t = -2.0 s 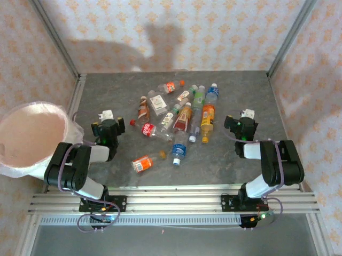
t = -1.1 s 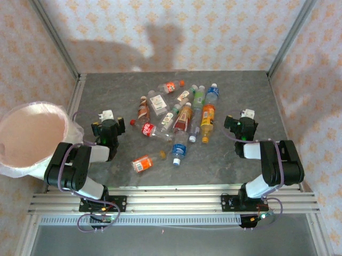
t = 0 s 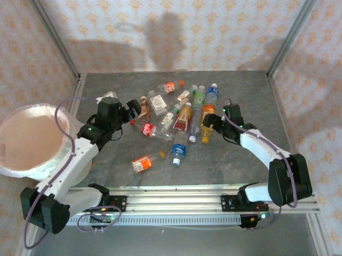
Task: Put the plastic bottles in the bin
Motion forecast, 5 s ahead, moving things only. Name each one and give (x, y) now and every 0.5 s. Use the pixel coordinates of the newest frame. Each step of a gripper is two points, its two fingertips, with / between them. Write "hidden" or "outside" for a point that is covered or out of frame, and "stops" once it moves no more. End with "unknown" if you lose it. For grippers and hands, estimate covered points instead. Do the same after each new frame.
clear water bottle with blue label: (180, 147) (179, 147) (181, 148) (182, 148) (186, 149) (188, 145) (182, 119) (174, 86) (169, 82) (163, 84) (152, 84)
white bin with plastic liner: (43, 145) (44, 145) (44, 144) (45, 144) (49, 140) (54, 134) stops
robot's left gripper: (119, 114)/(136, 105) (64, 124)/(85, 108) (52, 122)/(73, 106) (62, 114)/(79, 97) (64, 106)/(79, 88) (82, 98)/(100, 84) (88, 94)/(105, 82) (143, 104)/(154, 106) (164, 97)/(170, 104) (170, 95)/(172, 99) (153, 94)/(161, 98)
robot's right gripper: (206, 121)/(221, 128) (176, 135)/(194, 139) (175, 145)/(193, 147) (177, 144)/(195, 145) (179, 146)/(194, 145) (183, 145)/(194, 143) (174, 132)/(184, 130) (170, 80)/(174, 81) (162, 79)/(163, 79) (159, 80)/(159, 79) (167, 81)/(177, 80)

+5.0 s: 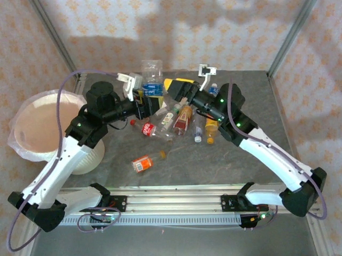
clear water bottle with blue label: (152, 84) (71, 78) (37, 105) (26, 120) (29, 127) hidden hidden hidden hidden hidden hidden
robot's left gripper: (154, 94)/(162, 98) (74, 95)/(90, 92) (34, 127)/(49, 120) (33, 142)/(46, 135) (38, 144)/(50, 138) (34, 143)/(52, 133) (51, 132)/(71, 115) (90, 107)/(101, 96) (129, 103)/(142, 96) (140, 103)/(155, 97) (138, 103)/(154, 95)
robot's right gripper: (166, 81)/(176, 80) (180, 80)/(195, 79) (176, 86)/(193, 85) (177, 85)/(194, 85) (174, 89)/(193, 89) (182, 110)/(202, 110) (187, 120)/(204, 122) (190, 135)/(204, 135) (191, 133)/(204, 132) (189, 129)/(201, 129) (191, 129)/(201, 129)

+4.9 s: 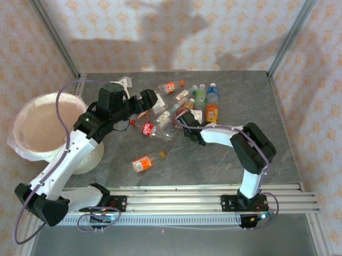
clear bottle with white cap: (197, 122) (199, 109) (181, 104) (165, 101) (153, 100) (130, 99) (94, 102) (81, 113) (68, 125) (67, 136) (68, 143)
robot's left gripper: (138, 102)/(155, 95) (138, 104)/(155, 97) (152, 103)/(167, 96) (153, 101)/(167, 93) (158, 97)/(167, 92) (139, 94)/(149, 89) (50, 90)/(67, 82) (26, 115)/(40, 105) (47, 121)/(55, 110) (53, 126)/(62, 110) (48, 122)/(59, 102)
robot's right gripper: (190, 129)/(200, 129) (192, 116)/(202, 116) (175, 112)/(183, 111) (160, 113)/(167, 110) (156, 115)/(162, 112) (153, 116)/(167, 108) (168, 107)/(186, 102) (169, 105)/(189, 102) stops

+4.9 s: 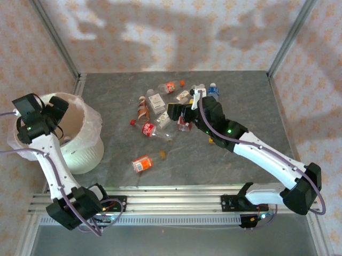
clear bottle with orange label and yellow cap: (148, 161) (148, 161) (148, 161) (148, 161) (148, 161) (147, 160) (146, 152) (144, 144) hidden hidden hidden
robot's left gripper: (50, 124)/(61, 104) (51, 113)/(65, 93) (104, 96)/(128, 92) (144, 125)/(161, 140) (141, 147)/(152, 165) (145, 155)/(153, 171) (148, 157)/(153, 166) (146, 143)/(153, 151) (128, 107)/(141, 111) (66, 92)/(83, 88) (26, 118)/(40, 108)
robot's right gripper: (171, 104)/(190, 102) (171, 105)/(190, 103) (180, 103)/(199, 103) (205, 106)/(224, 112) (209, 106)/(227, 114) (210, 107)/(228, 115) (210, 108)/(229, 116) (192, 109)/(210, 111) (189, 110)/(207, 110) (186, 112)/(204, 112) (182, 110)/(200, 109)

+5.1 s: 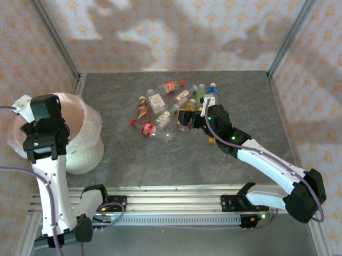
bottle with red and gold label: (186, 116) (186, 116) (186, 116) (186, 116) (186, 116) (186, 116) (186, 116) (187, 115) (184, 110) (178, 102) (174, 103)
robot's left gripper: (29, 125)/(42, 115) (44, 138)/(54, 127) (44, 142)/(56, 127) (48, 137)/(62, 120) (52, 126)/(67, 108) (58, 120)/(73, 104) (71, 110)/(80, 95) (82, 105)/(90, 91) (111, 99)/(124, 88) (139, 96)/(155, 89) (157, 99)/(175, 96)
robot's right gripper: (181, 110)/(200, 109) (181, 111)/(199, 110) (179, 111)/(197, 110) (178, 112)/(196, 111) (177, 114)/(196, 115) (176, 117)/(194, 120) (178, 121)/(192, 122) (181, 123)/(193, 124) (182, 117)/(194, 117) (175, 118)/(185, 114) (170, 121)/(179, 115)

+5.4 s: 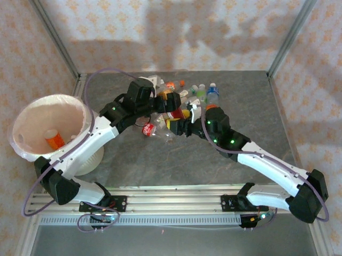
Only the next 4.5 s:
bottle with red and gold label: (172, 104) (172, 102) (167, 101) (158, 98) (134, 94) (86, 94) (54, 100) (54, 104) (55, 122) (59, 130)
robot's left gripper: (159, 101)/(178, 99) (168, 97)/(179, 96) (165, 95)/(176, 94) (153, 90)/(165, 89) (131, 88)/(143, 86) (70, 87)/(87, 83) (37, 97)/(56, 89) (36, 103)/(52, 94) (37, 121)/(50, 111) (41, 128)/(54, 119)
robot's right gripper: (169, 120)/(177, 114) (169, 117)/(178, 111) (168, 122)/(180, 112) (170, 125)/(184, 112) (174, 120)/(190, 108) (176, 115)/(194, 105) (177, 113)/(195, 105) (178, 113)/(196, 105) (175, 115)/(194, 107) (171, 111)/(189, 105)

